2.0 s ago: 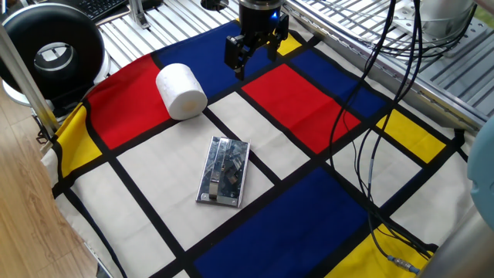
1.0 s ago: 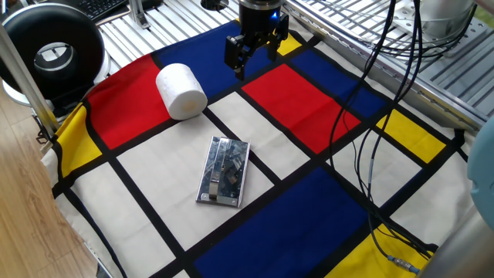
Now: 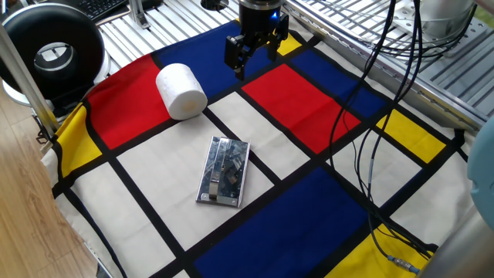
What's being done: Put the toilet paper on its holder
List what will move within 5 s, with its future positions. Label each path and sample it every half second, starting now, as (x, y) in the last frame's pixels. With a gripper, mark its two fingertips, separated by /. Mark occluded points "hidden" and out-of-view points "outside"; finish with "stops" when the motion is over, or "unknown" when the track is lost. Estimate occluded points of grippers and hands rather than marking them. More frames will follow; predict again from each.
black two-finger gripper: (241, 79)/(272, 60) (243, 79)/(266, 63) (239, 81)/(260, 66) (235, 85)/(256, 70) (232, 86)/(254, 72) (228, 83)/(250, 68) (221, 80)/(244, 66) (219, 81)/(242, 66) (225, 84)/(246, 70) stops

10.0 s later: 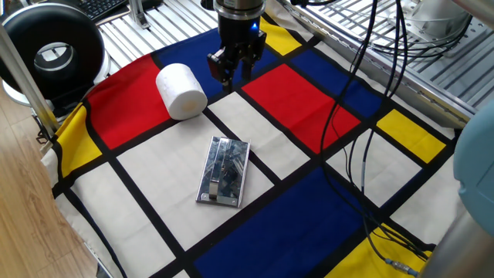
black two-finger gripper: (228, 92)/(246, 79) (228, 92)/(246, 79) (186, 63)/(206, 55) (185, 62)/(206, 52) (182, 61)/(203, 51) (184, 59)/(203, 49) (184, 59)/(203, 49) (176, 58)/(198, 46) (163, 58)/(187, 47) (160, 59)/(183, 48) (159, 58)/(186, 43)

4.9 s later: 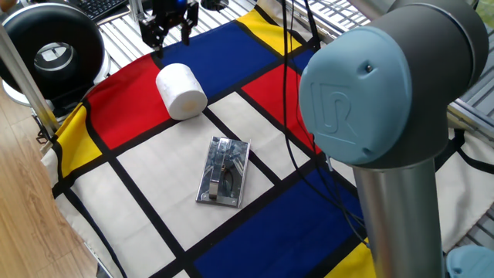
black two-finger gripper: (160, 58)/(185, 44) (158, 57)/(188, 41) (157, 56)/(189, 40) (157, 56)/(187, 41) (157, 56)/(187, 41) (157, 58)/(187, 43) (157, 59)/(187, 43) (157, 59)/(187, 43) (157, 59)/(187, 43) (158, 64)/(189, 52) (157, 66)/(190, 56)

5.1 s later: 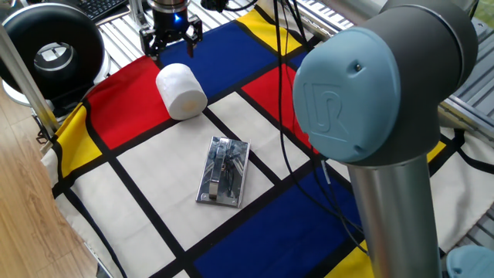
black two-finger gripper: (157, 66)/(191, 56) (158, 68)/(190, 57) (157, 70)/(188, 59) (157, 70)/(188, 59) (161, 75)/(190, 65) (159, 81)/(188, 70) (164, 84)/(194, 73) (171, 84)/(201, 69) stops

